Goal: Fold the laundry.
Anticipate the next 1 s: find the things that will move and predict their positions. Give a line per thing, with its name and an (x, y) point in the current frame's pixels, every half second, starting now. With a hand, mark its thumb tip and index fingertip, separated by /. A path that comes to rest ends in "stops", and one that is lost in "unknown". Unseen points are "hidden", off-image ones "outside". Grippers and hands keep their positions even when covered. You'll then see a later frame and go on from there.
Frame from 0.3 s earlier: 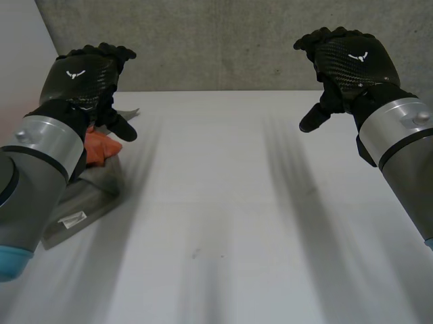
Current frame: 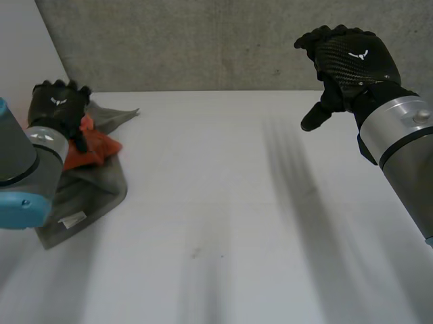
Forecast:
orange towel: (73, 140) (72, 132) (227, 208)
left black-gloved robot hand: (83, 150)/(89, 90) (72, 131)/(76, 98) (215, 222)/(239, 151)
right black-gloved robot hand: (304, 128)/(296, 45) (303, 133)/(294, 54) (329, 110)/(327, 28)

